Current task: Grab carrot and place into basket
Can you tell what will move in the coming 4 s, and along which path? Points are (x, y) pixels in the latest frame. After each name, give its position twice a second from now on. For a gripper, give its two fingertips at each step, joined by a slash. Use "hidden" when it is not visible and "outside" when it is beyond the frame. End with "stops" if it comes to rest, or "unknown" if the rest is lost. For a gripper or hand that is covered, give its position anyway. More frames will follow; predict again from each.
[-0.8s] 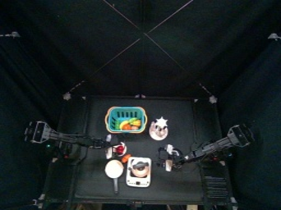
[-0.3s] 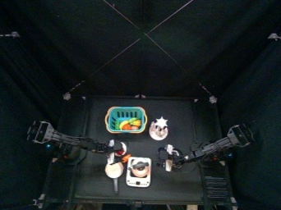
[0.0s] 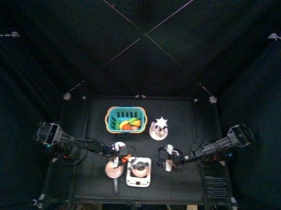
orange toy carrot: (126, 158) (126, 159) (126, 160) (127, 156) (128, 152) (129, 146) (131, 138) (132, 130) (133, 127)
robot's left gripper: (125, 155)/(124, 165) (128, 156)/(126, 166) (128, 155)/(127, 164) (128, 154)/(128, 163) (129, 153)/(128, 161) (130, 142)/(129, 151) (127, 119)/(130, 127) stops

